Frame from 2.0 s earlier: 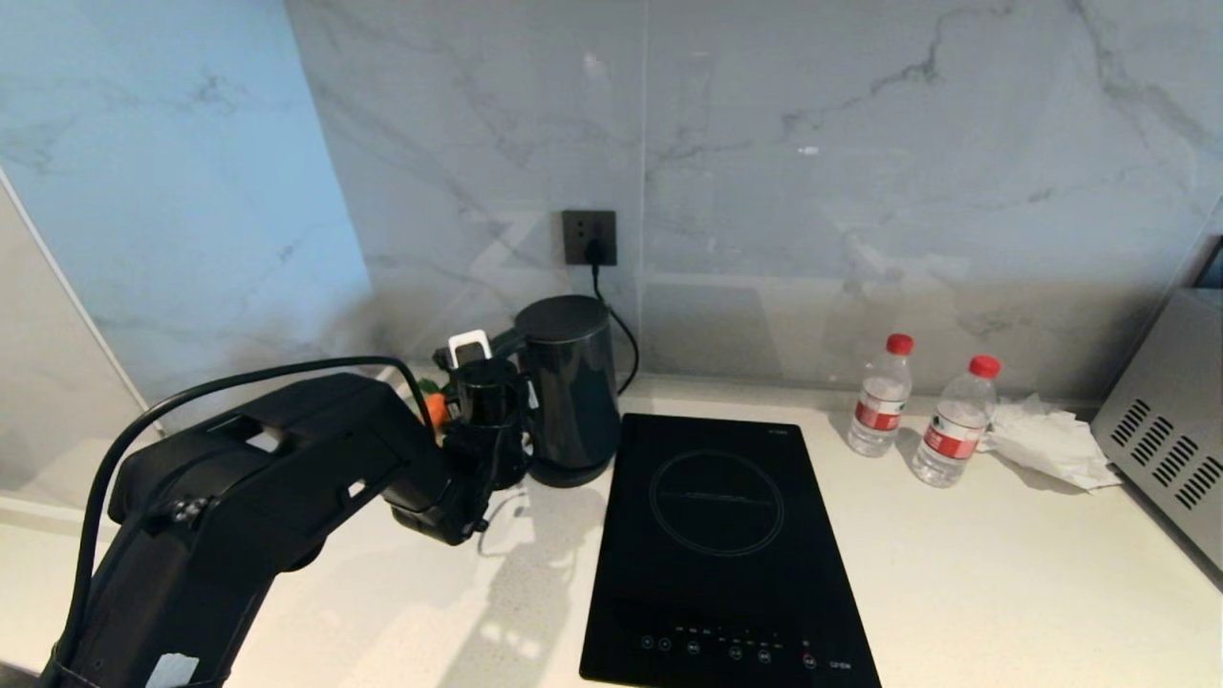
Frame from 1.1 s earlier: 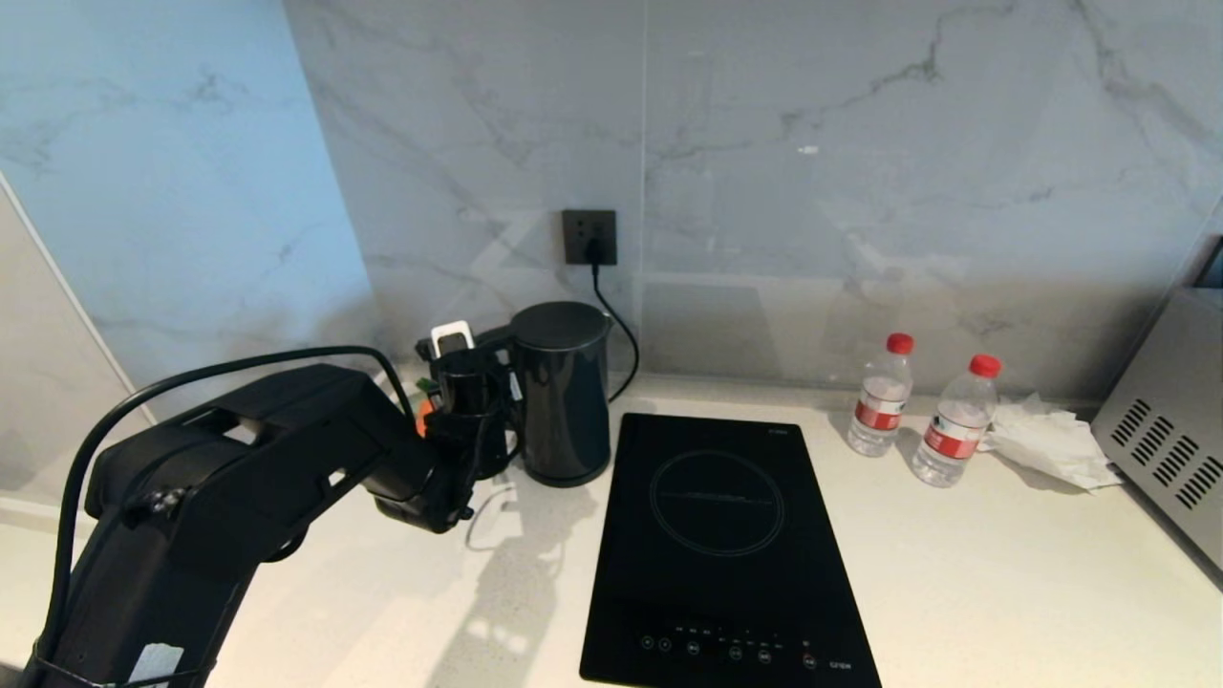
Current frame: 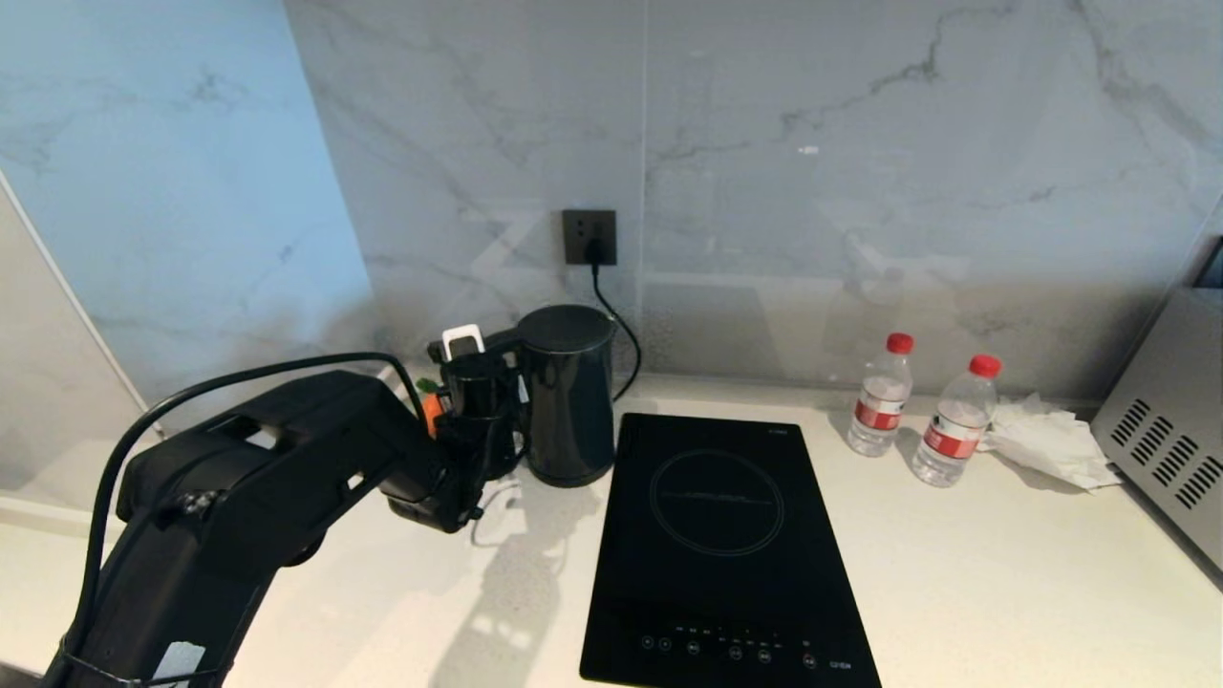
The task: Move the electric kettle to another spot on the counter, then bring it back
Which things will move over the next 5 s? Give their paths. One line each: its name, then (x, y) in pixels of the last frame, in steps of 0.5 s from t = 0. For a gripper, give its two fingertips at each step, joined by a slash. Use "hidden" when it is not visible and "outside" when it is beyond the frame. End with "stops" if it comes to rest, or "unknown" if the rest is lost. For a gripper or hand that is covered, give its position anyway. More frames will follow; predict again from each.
robot's left gripper: (480, 361)/(498, 356) (478, 362)/(495, 358) (482, 366)/(497, 363) (480, 361)/(495, 358) (453, 361)/(502, 352) (418, 376)/(484, 365) (418, 374)/(490, 362) (439, 391)/(512, 381) (415, 427)/(492, 415) (415, 450)/(494, 442) (447, 448)/(520, 447)

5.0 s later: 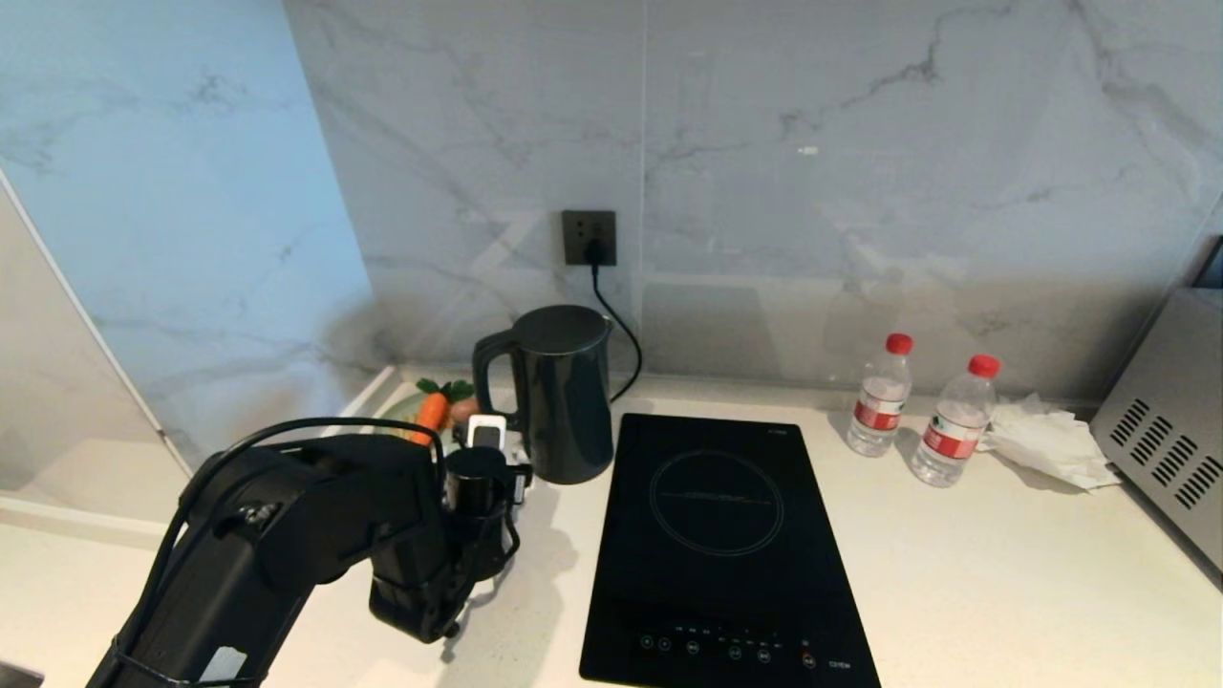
robot's left gripper: (447, 448)/(520, 447) (460, 435)/(532, 436) (454, 438)/(524, 438) (452, 434)/(521, 432) (447, 425)/(517, 423) (445, 421)/(514, 423) (419, 407)/(488, 412) (409, 413)/(477, 424) (387, 401)/(460, 411) (382, 393)/(455, 402) (367, 389)/(441, 396)

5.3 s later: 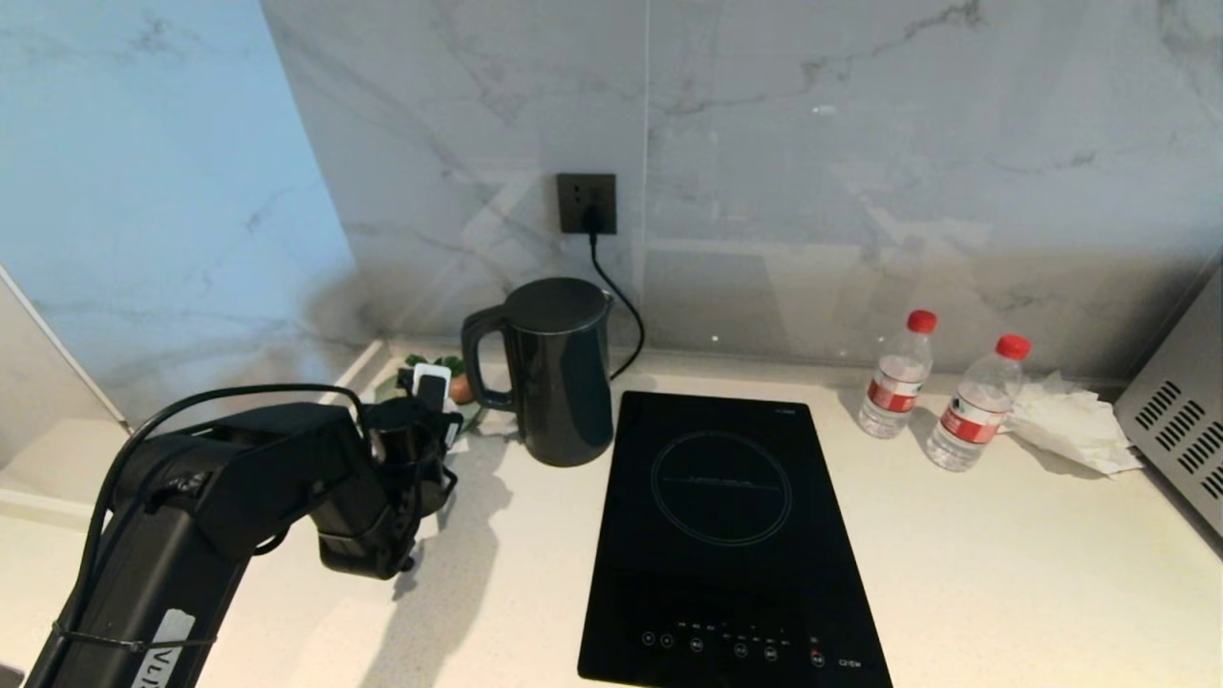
robot's left gripper: (376, 389)/(449, 395) (388, 401)/(460, 412) (402, 405)/(473, 417) (415, 409)/(485, 423) (419, 407)/(490, 421) (420, 408)/(491, 423) (427, 408)/(499, 423) (430, 405)/(501, 420) (439, 406)/(512, 421) (445, 411)/(516, 425) (431, 407)/(502, 418)

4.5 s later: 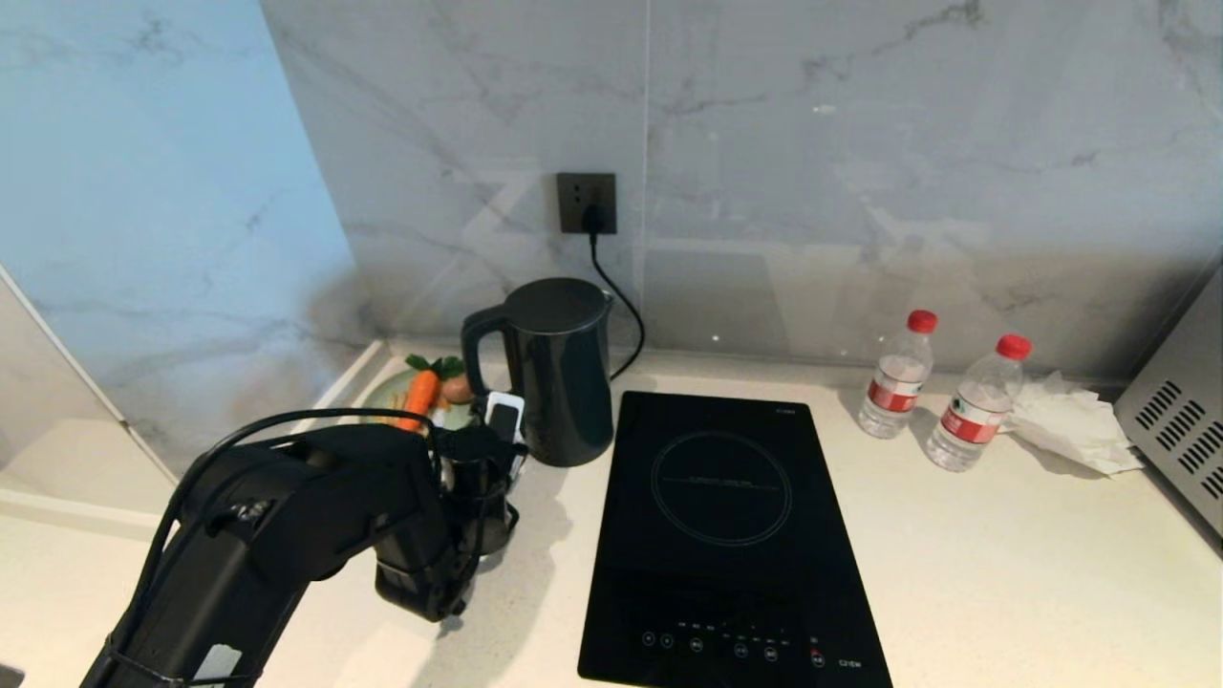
robot's left gripper: (445, 411)/(516, 424) (431, 406)/(502, 418) (438, 403)/(509, 414) (453, 413)/(522, 427) (447, 409)/(516, 423) (443, 404)/(512, 416) (440, 405)/(508, 417) (411, 390)/(481, 400) (421, 406)/(490, 422) (449, 414)/(514, 436) (454, 413)/(518, 434)

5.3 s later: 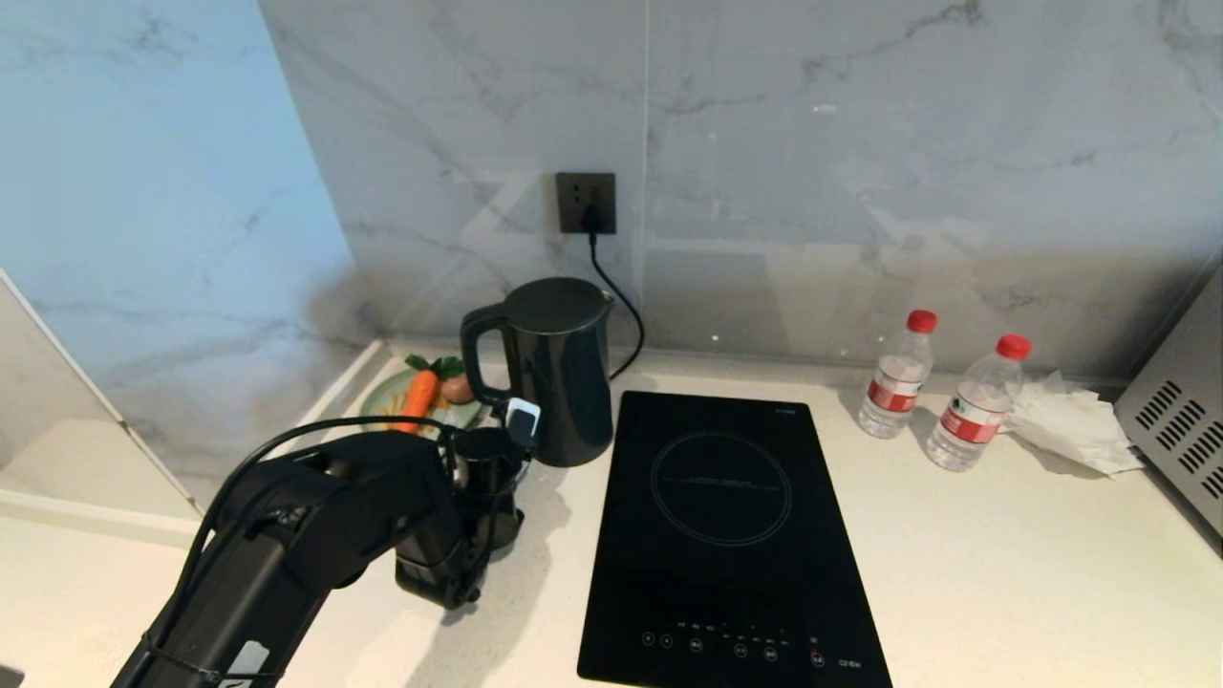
robot's left gripper: (452, 410)/(515, 431) (445, 402)/(509, 419) (440, 403)/(504, 419) (411, 432)/(477, 450) (387, 444)/(462, 456) (414, 436)/(491, 436) (436, 442)/(512, 431) (432, 430)/(505, 411) (425, 404)/(499, 382) (432, 382)/(504, 359) (436, 359)/(508, 337)

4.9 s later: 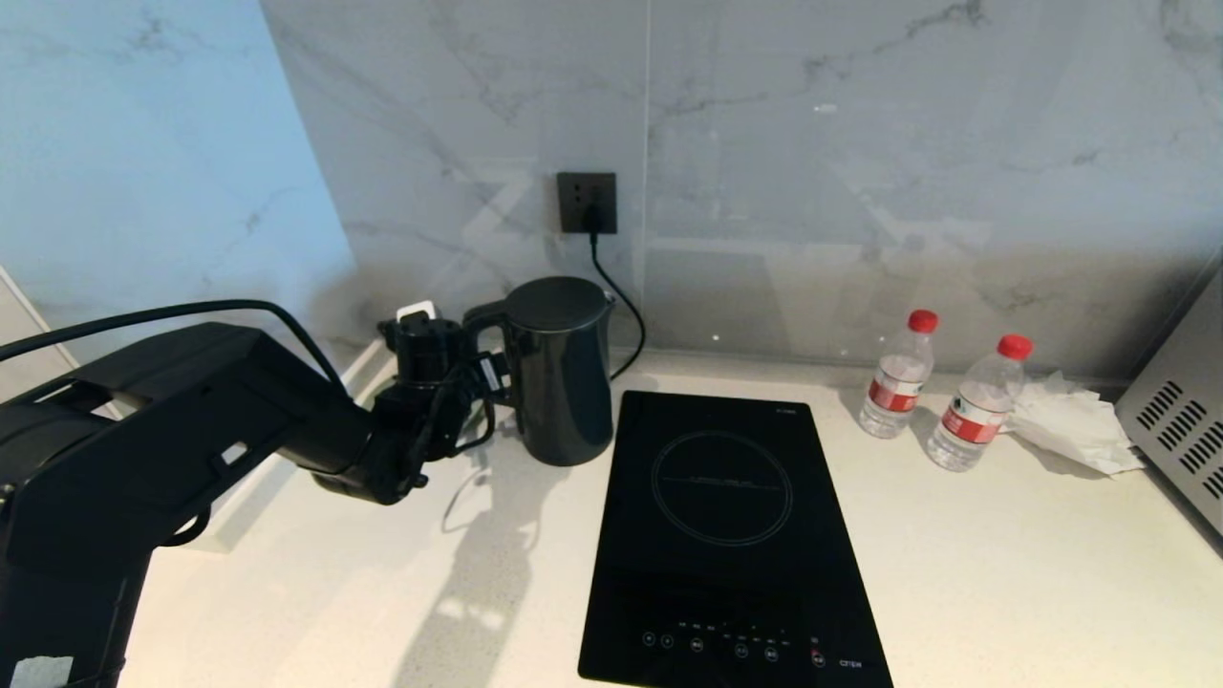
black electric kettle: (550, 371) (555, 366) (556, 365) (556, 365) (552, 364) (545, 358) (548, 348) (533, 347) (512, 348) (476, 350) (449, 369)
robot's left gripper: (437, 368)/(508, 345) (441, 351)/(511, 329) (431, 343)/(501, 323) (429, 335)/(499, 315) (452, 331)/(485, 321) (458, 327)/(475, 322) (456, 312)/(474, 306) (445, 317)/(463, 311) (416, 311)/(435, 304) (378, 315)/(399, 308) (350, 334)/(371, 326)

